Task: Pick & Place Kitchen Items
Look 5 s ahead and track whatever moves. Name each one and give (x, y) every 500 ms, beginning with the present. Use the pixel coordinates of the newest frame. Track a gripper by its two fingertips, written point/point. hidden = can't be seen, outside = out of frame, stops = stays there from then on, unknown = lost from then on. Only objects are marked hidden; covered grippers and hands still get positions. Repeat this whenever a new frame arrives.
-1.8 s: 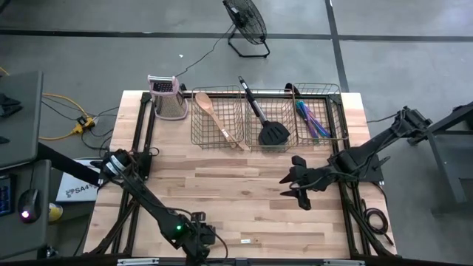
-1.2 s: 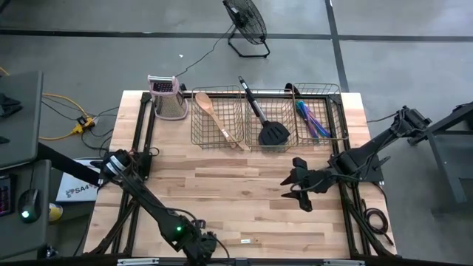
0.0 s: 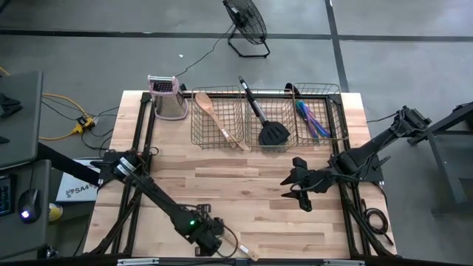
wooden spatula: (228, 236) (235, 229) (241, 222) (243, 219) (243, 219) (243, 219) (240, 216) (235, 213) (232, 210) stops
robot's left gripper: (213, 227)/(213, 227) (230, 211)/(230, 211) (235, 193)/(235, 193) (247, 203)/(247, 203) (252, 215)/(252, 215) (252, 216)/(252, 216) (245, 217)/(245, 217) (233, 215)/(233, 215) (228, 213)/(228, 213) (225, 208)/(225, 208) (221, 213)/(221, 213)

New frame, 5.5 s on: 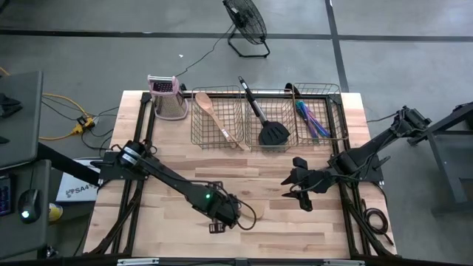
wooden spatula: (229, 210) (229, 210) (229, 210) (229, 209) (230, 208) (230, 208) (230, 207) (228, 206) (227, 205) (232, 207) (233, 224)
robot's left gripper: (222, 207)/(222, 208) (218, 195)/(218, 205) (215, 196)/(214, 205) (213, 196)/(212, 204) (212, 198)/(211, 202) (211, 199)/(211, 203) (212, 199)/(211, 203) (213, 199)/(212, 203) (209, 197)/(209, 201) (215, 199)/(216, 203) (225, 183)/(225, 184)

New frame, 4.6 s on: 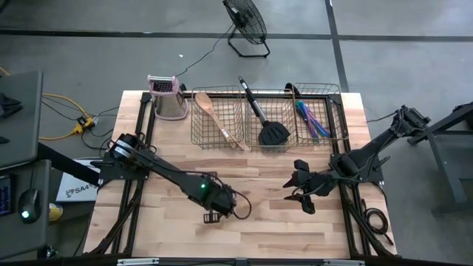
wooden spatula: (231, 208) (234, 228) (234, 228) (234, 228) (234, 228) (234, 228) (234, 228) (231, 226) (226, 220) (222, 216) (222, 216)
robot's left gripper: (216, 196)/(216, 199) (225, 188)/(225, 188) (225, 200)/(229, 208) (224, 220)/(231, 228) (227, 222)/(234, 229) (230, 222)/(237, 230) (232, 220)/(238, 228) (230, 218)/(236, 226) (219, 209)/(225, 217) stops

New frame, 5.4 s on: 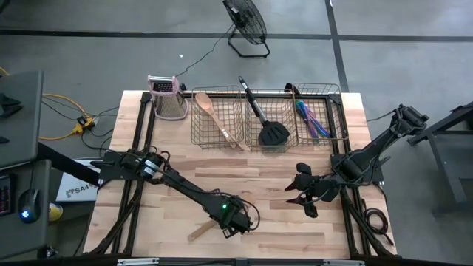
wooden spatula: (222, 216) (222, 216) (221, 215) (221, 215) (221, 214) (220, 211) (218, 201) (221, 161) (223, 120) (231, 107) (231, 100)
robot's left gripper: (220, 210)/(224, 219) (219, 210)/(223, 219) (216, 212)/(219, 217) (217, 213)/(218, 216) (218, 214)/(220, 217) (222, 210)/(223, 214) (219, 197)/(220, 201) (230, 170)/(232, 174) (223, 116)/(226, 120) (230, 101)/(234, 104) (234, 94)/(237, 96)

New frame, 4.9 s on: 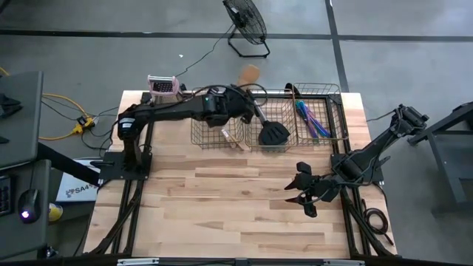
wooden spatula: (232, 101) (228, 97) (222, 103) (220, 107) (218, 111) (217, 115) (218, 117) stops
robot's left gripper: (233, 95)/(237, 98) (226, 94)/(230, 95) (220, 99)/(224, 99) (214, 108)/(217, 107) (214, 111)/(217, 110) (214, 113)/(218, 111) (213, 115)/(222, 112) (214, 107)/(225, 110) (194, 124)/(202, 132) (206, 153)/(212, 163) (219, 162)/(220, 174)
robot's right gripper: (286, 200)/(285, 190) (286, 200)/(285, 190) (286, 199)/(285, 190) (285, 199)/(285, 189) (285, 199)/(285, 189) (285, 199)/(285, 189) (285, 199)/(285, 189) (285, 197)/(284, 187) (289, 173)/(291, 164) (291, 179)/(292, 169) (290, 171)/(287, 162)

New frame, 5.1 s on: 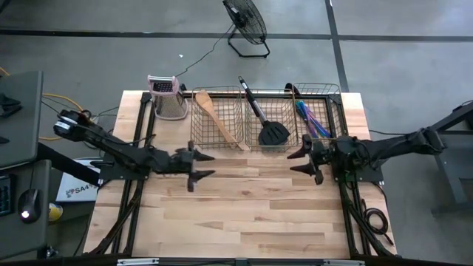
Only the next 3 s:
robot's left gripper: (216, 160)/(216, 172) (202, 156)/(202, 168) (199, 153)/(198, 165) (192, 151)/(192, 162) stops
robot's right gripper: (289, 168)/(287, 159) (290, 163)/(288, 154) (294, 160)/(292, 152) stops

